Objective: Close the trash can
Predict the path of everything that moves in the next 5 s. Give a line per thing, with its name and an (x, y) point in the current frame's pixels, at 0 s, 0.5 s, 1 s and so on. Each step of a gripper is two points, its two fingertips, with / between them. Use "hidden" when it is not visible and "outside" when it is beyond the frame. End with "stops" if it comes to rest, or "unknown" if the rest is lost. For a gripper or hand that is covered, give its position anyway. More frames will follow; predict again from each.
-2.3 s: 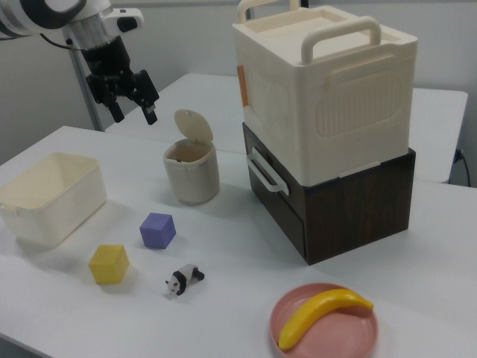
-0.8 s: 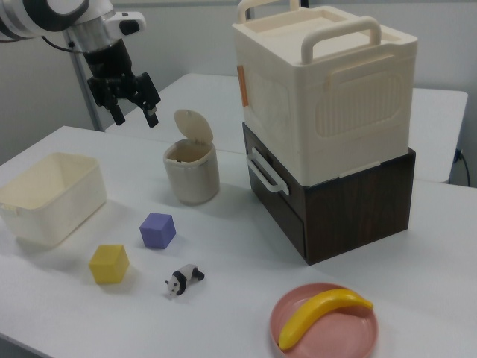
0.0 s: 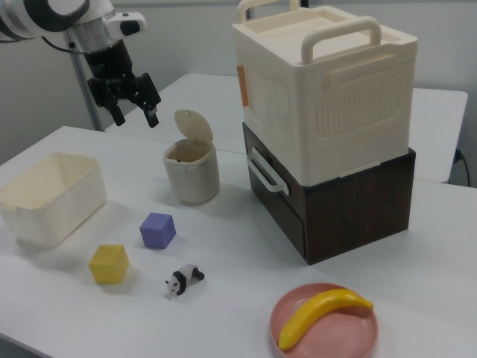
gripper: (153, 124)/(123, 124) (155, 126)/(123, 126) (153, 131)/(128, 131) (152, 121)/(149, 121) (193, 109)/(193, 109) (208, 93)/(208, 93) (184, 99)/(184, 99) (180, 102)/(180, 103) (192, 95)/(192, 95) (196, 104)/(196, 104) (190, 106)/(190, 106)

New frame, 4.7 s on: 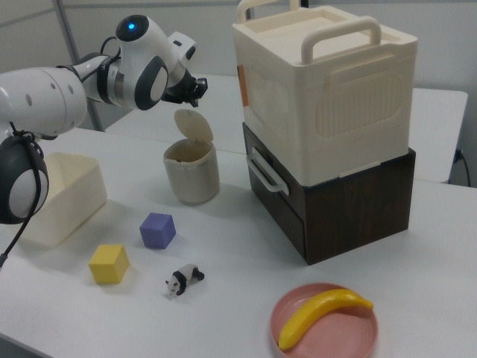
cream trash can lid: (194, 127) (193, 127) (193, 127) (193, 127) (192, 129) (191, 131) (190, 133) (190, 135) (190, 138) (191, 146) (192, 137)
gripper: (195, 104)/(195, 104) (191, 108)/(191, 109) (189, 114)/(189, 114) (186, 106)/(186, 106) (187, 111)/(187, 111) (188, 120)/(188, 120) (185, 125)/(185, 125) (183, 128)/(182, 128) (182, 130)/(182, 130) (181, 152)/(180, 152) (180, 163)/(180, 163)

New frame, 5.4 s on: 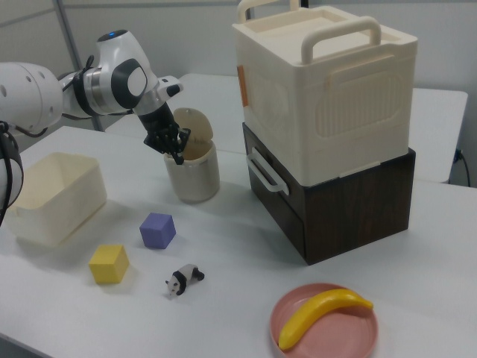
gripper: (181, 162)/(181, 162) (189, 102)/(183, 103) (195, 79)/(195, 79) (200, 96)/(200, 96) (200, 103)/(200, 104) (185, 100)/(185, 101) (182, 105)/(181, 106) (183, 100)/(183, 100) (187, 96)/(187, 96) (193, 106)/(193, 106) (192, 108)/(192, 108)

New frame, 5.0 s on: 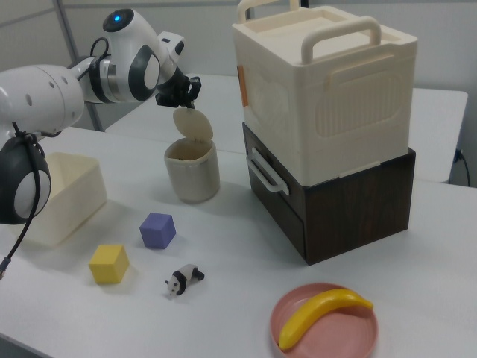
cream trash can lid: (193, 125) (192, 126) (192, 128) (192, 128) (190, 130) (189, 134) (189, 138) (189, 141) (189, 145) (190, 148) (190, 150)
gripper: (192, 108)/(192, 108) (189, 111)/(188, 112) (187, 117)/(186, 117) (191, 117)/(191, 117) (193, 123)/(192, 123) (192, 129)/(192, 129) (189, 133)/(189, 133) (187, 142)/(187, 142) (186, 145)/(186, 145) (184, 151)/(184, 151) (183, 155)/(182, 155)

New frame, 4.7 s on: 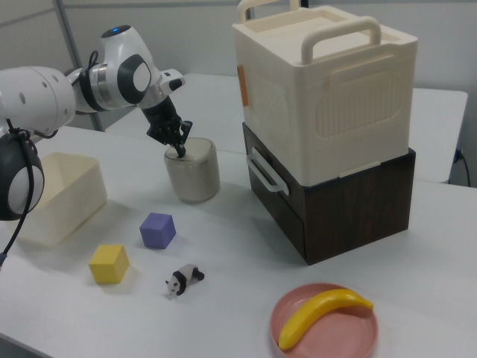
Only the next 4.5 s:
gripper: (183, 153)/(183, 153) (182, 155)/(182, 155) (183, 149)/(182, 149) (183, 125)/(182, 125) (148, 90)/(147, 90) (128, 121)/(126, 121) (151, 103)/(126, 102) (162, 105)/(132, 104) (165, 112)/(135, 111) (162, 115)/(133, 113)

